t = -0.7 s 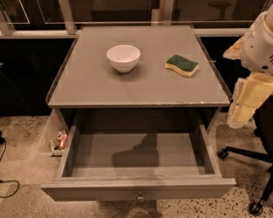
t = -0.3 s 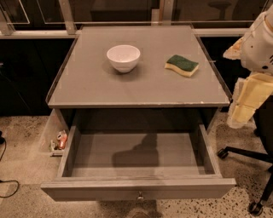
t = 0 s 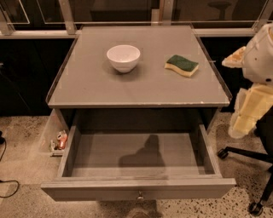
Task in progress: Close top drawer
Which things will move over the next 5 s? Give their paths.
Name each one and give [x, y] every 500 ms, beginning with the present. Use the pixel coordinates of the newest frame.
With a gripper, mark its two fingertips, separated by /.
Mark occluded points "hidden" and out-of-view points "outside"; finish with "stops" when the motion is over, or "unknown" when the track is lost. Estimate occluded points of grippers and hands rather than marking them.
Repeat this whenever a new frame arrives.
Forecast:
gray wooden drawer: [139, 156] [139, 156] [139, 156] [139, 156] [139, 156] [139, 156] [139, 156] [139, 154] [139, 153] [139, 150] [138, 140]
white gripper with yellow fingers: [222, 63]/[234, 135] [216, 99]/[228, 161] [213, 131]/[222, 173] [212, 161]/[216, 176] [212, 172]/[214, 177] [201, 183]/[202, 189] [192, 190]/[192, 195] [189, 189]/[189, 194] [188, 189]/[188, 194] [187, 184]/[188, 199] [186, 166]/[190, 214]

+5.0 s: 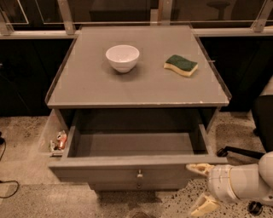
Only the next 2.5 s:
gray wooden drawer: [138, 140] [138, 132] [138, 127] [138, 124] stops
white gripper with yellow fingers: [186, 166]/[190, 214] [176, 160]/[177, 179] [172, 154]/[172, 161] [172, 150]/[172, 155] [173, 151]/[173, 155] [172, 148]/[173, 164]

